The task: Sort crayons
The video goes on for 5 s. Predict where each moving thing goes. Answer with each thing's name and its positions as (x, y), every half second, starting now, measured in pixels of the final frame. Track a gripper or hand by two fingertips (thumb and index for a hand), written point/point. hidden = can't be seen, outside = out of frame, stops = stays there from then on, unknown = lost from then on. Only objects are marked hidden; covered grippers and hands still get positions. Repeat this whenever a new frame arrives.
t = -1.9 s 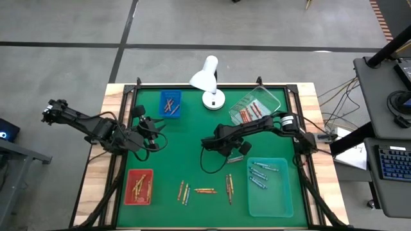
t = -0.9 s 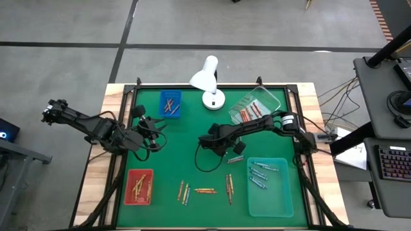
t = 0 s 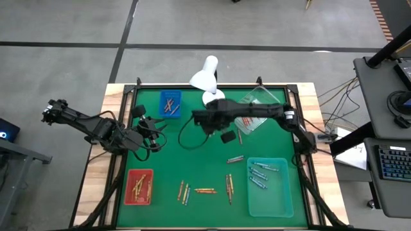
robot's left gripper: (166, 120)/(167, 123) (166, 120)/(167, 123) (166, 120)/(167, 123) (166, 120)/(167, 123) (166, 120)/(167, 123) (172, 123)/(174, 126) (188, 133)/(189, 137) (209, 149)/(209, 153) (223, 153)/(222, 157) (229, 152)/(229, 155) (229, 149)/(229, 156)
robot's right gripper: (221, 123)/(221, 123) (238, 105)/(238, 105) (255, 98)/(255, 98) (259, 101)/(259, 101) (258, 102)/(259, 100) (252, 98)/(253, 96) (238, 115)/(239, 113) (234, 146)/(235, 143) (233, 156)/(233, 154) (231, 158)/(231, 156) (231, 152)/(232, 150)

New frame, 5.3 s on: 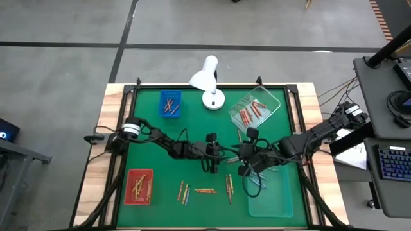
blue crayon: (236, 158) (236, 158) (236, 157) (236, 156) (236, 155) (236, 155) (236, 155) (236, 155) (233, 149) (219, 139) (206, 135)
brown crayon: (235, 160) (235, 160) (235, 160) (237, 165) (238, 169) stops
robot's left gripper: (229, 150)/(229, 157) (231, 152)/(232, 159) (230, 151)/(230, 158) (229, 147)/(230, 154) (230, 152)/(230, 159) (232, 153)/(233, 160) (232, 152)/(233, 158) (232, 152)/(232, 154) (230, 150)/(230, 150) (217, 139)/(217, 139) (197, 136)/(197, 136)
robot's right gripper: (231, 149)/(231, 147) (230, 148)/(231, 146) (230, 148)/(231, 146) (230, 148)/(231, 146) (230, 148)/(231, 146) (230, 148)/(231, 146) (230, 148)/(231, 146) (230, 148)/(231, 146) (230, 148)/(231, 146) (229, 149)/(229, 147) (221, 145)/(221, 143)

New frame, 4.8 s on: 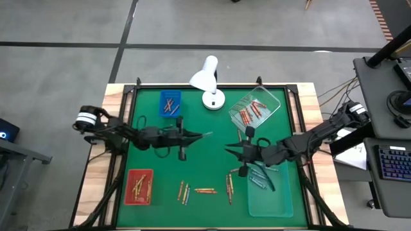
blue crayon: (205, 134) (207, 135) (208, 137) (209, 137) (217, 137) hidden hidden hidden hidden hidden (266, 170)
robot's left gripper: (202, 135)/(202, 135) (203, 140)/(203, 140) (205, 139)/(205, 139) (206, 138)/(206, 138) (206, 134)/(206, 139) (206, 132)/(206, 141) (206, 132)/(207, 141) (207, 133)/(207, 142) (207, 133)/(208, 142) (198, 126)/(199, 136) (190, 123)/(191, 133)
robot's right gripper: (225, 148)/(225, 146) (214, 144)/(215, 139) (211, 143)/(212, 134) (210, 137)/(210, 131) (212, 135)/(212, 134) (245, 157)/(245, 157) (265, 175)/(265, 174) (264, 176)/(265, 171) (249, 165)/(252, 161) (236, 151)/(239, 148) (237, 146)/(240, 144)

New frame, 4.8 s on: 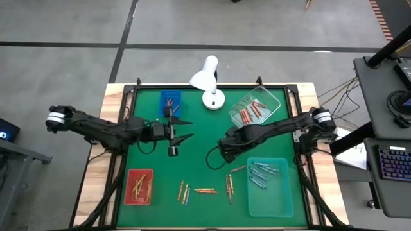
brown crayon: hidden hidden hidden hidden hidden hidden (210, 139) (205, 142) (199, 144) stops
robot's left gripper: (193, 123)/(194, 133) (187, 119)/(188, 129) (186, 120)/(188, 129) (186, 120)/(188, 129) (188, 121)/(190, 130) (191, 124)/(192, 133) (194, 131)/(194, 139) (187, 139)/(185, 147) (193, 137)/(192, 146) (201, 139)/(200, 147) (200, 141)/(200, 142)
robot's right gripper: (236, 148)/(239, 146) (238, 142)/(241, 140) (239, 143)/(243, 142) (239, 143)/(243, 142) (238, 143)/(239, 143) (230, 142)/(230, 142) (210, 146)/(210, 146) (200, 144)/(200, 144) (197, 145)/(197, 145) (197, 145)/(197, 145) (197, 144)/(197, 140)

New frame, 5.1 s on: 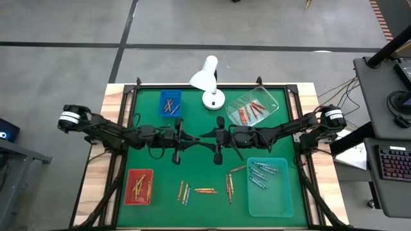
brown crayon: (198, 141) hidden (169, 108) (170, 109) (171, 109) (171, 109) hidden (173, 108) stops
robot's left gripper: (199, 140)/(199, 141) (175, 106)/(175, 106) (169, 95)/(169, 96) (172, 96)/(173, 97) (171, 95)/(172, 96) (175, 97)/(176, 98) (180, 109)/(181, 111) (184, 119)/(185, 121) stops
robot's right gripper: (198, 142)/(198, 136) (205, 132)/(208, 124) (206, 132)/(208, 125) (207, 133)/(210, 126) (207, 133)/(210, 126) (209, 135)/(211, 128) (211, 142)/(212, 136) (210, 147)/(211, 141) (216, 158)/(217, 152) (229, 169)/(228, 162) (236, 172)/(235, 165)

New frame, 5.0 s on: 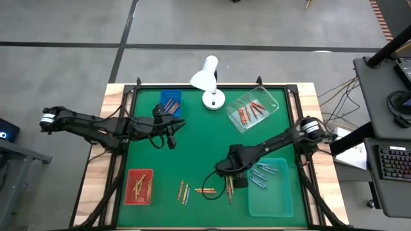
brown crayon: hidden hidden hidden hidden hidden (194, 153) (188, 150) (186, 146) (186, 145) (186, 142) (183, 129)
human hand: outside outside outside outside outside outside outside (315, 13)/(315, 19) (296, 18)/(297, 22) (258, 25)/(260, 28) (162, 35)/(166, 39)
robot's left gripper: (184, 121)/(185, 123) (184, 121)/(185, 123) (185, 120)/(185, 122) (185, 122)/(186, 124) (185, 126)/(186, 128) (184, 134)/(185, 138) (185, 145)/(184, 152) (190, 145)/(189, 152) (191, 145)/(191, 145) (191, 144)/(191, 144) (187, 131)/(187, 131)
robot's right gripper: (236, 172)/(235, 165) (237, 172)/(236, 166) (235, 169)/(234, 168) (231, 164)/(231, 164) (216, 156)/(216, 156) (191, 154)/(191, 154) (186, 150)/(186, 150) (184, 146)/(184, 146) (184, 146)/(184, 146) (185, 148)/(185, 143) (195, 139)/(195, 133)

